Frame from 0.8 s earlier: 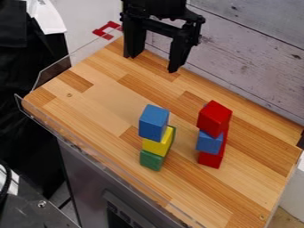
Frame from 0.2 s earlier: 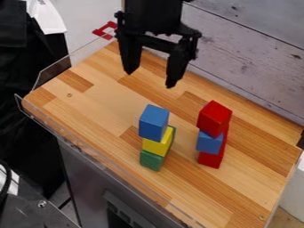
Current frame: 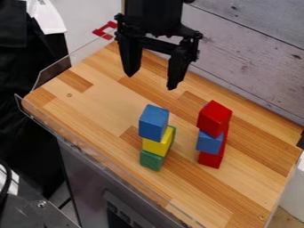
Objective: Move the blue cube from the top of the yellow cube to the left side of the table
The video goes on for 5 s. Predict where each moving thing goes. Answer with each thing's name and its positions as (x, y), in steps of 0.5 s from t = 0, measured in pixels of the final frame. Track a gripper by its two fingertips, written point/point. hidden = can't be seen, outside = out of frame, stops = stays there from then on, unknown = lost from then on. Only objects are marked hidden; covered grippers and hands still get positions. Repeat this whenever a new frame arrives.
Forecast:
blue cube: (154, 123) (154, 123) (154, 123) (154, 123) (149, 100) (144, 72) (135, 60) (122, 71) (109, 83) stops
black robot gripper: (130, 77)/(171, 89) (130, 94)/(173, 108) (129, 110)/(172, 125) (129, 124)/(172, 139) (128, 106)/(165, 117) (125, 80)/(158, 87) (119, 69)/(147, 73) (107, 78)/(133, 82) (96, 88)/(119, 91) (101, 60)/(132, 67) (107, 32)/(146, 42)

